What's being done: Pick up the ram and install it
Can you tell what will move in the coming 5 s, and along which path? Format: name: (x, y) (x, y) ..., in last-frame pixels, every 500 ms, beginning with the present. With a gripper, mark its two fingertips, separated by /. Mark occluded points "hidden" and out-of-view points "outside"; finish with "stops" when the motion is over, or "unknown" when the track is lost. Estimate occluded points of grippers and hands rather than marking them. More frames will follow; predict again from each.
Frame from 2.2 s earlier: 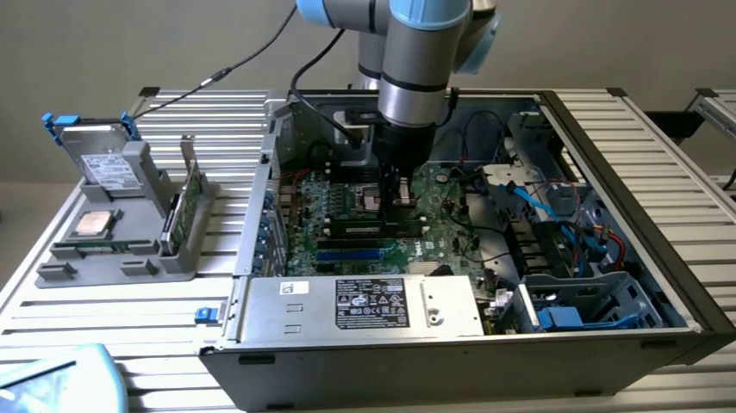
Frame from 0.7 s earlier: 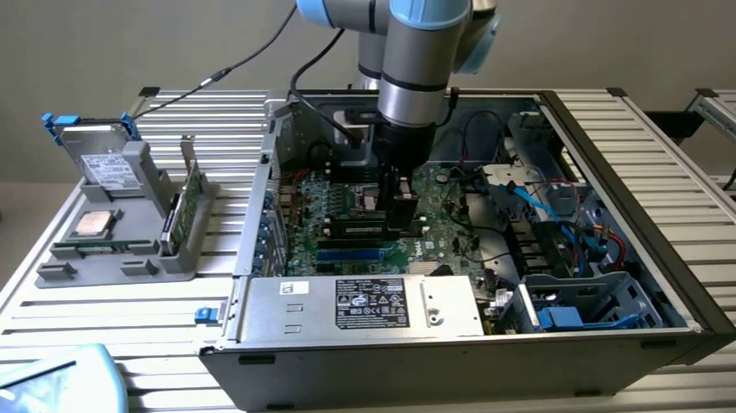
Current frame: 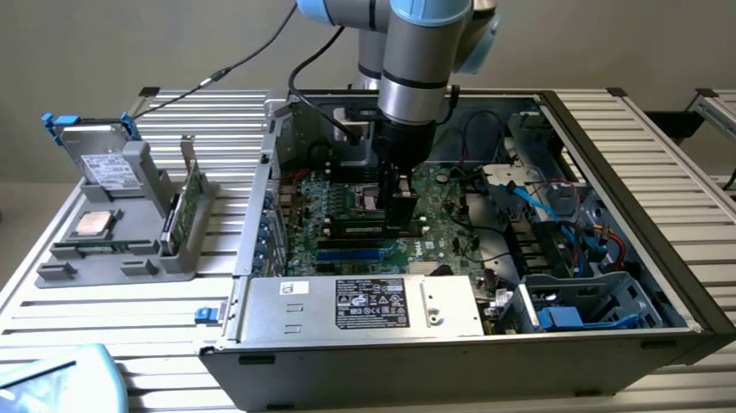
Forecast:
gripper: (383, 208)/(388, 234) (383, 206)/(388, 232) (383, 205)/(388, 231) (383, 202)/(387, 228) (383, 202)/(387, 227) (384, 207)/(386, 223) (384, 209)/(385, 218) (384, 207)/(386, 216) stops

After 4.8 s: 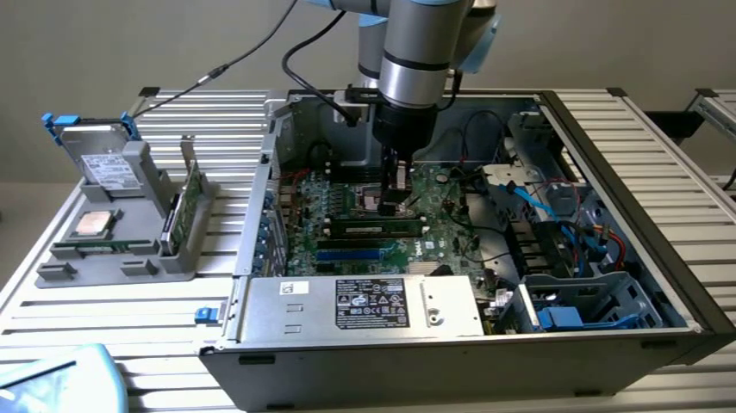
gripper: (385, 211)/(385, 211) (385, 211)/(385, 211) (385, 211)/(385, 211) (390, 211)/(390, 211) (397, 211)/(397, 211) (399, 209)/(399, 209) (402, 209)/(402, 209) stops

